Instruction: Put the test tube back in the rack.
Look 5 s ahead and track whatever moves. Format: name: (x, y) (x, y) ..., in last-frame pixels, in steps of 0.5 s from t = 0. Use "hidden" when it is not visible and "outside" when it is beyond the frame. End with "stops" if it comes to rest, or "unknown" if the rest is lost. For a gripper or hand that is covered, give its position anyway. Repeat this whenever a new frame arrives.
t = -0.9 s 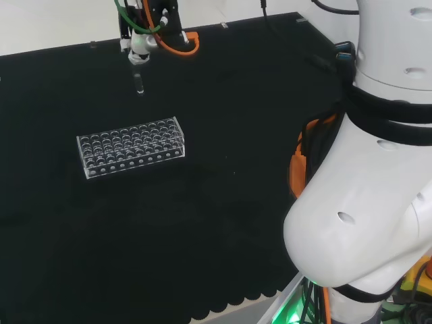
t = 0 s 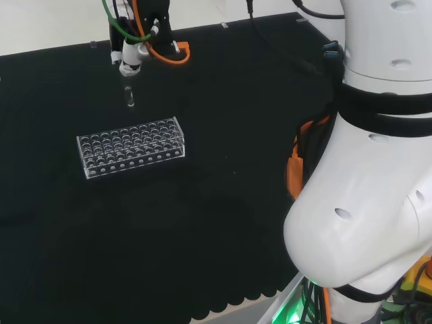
clear test tube: (128, 88) (126, 100) (129, 107) (131, 111) (130, 113) (130, 116) (130, 119) (130, 121) (132, 124) stops
robot's hand: (125, 64) (123, 75) (126, 84) (128, 87) (128, 89) (126, 89) (124, 92) (124, 95) (127, 100) (131, 101) (132, 102)

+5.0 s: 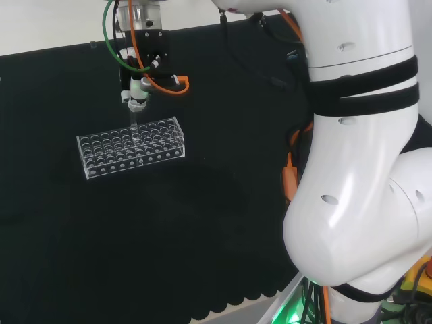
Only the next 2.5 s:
clear test tube: (134, 126) (134, 131) (133, 136) stops
robot's hand: (132, 102) (132, 107) (128, 112) (128, 115) (125, 116) (116, 109)

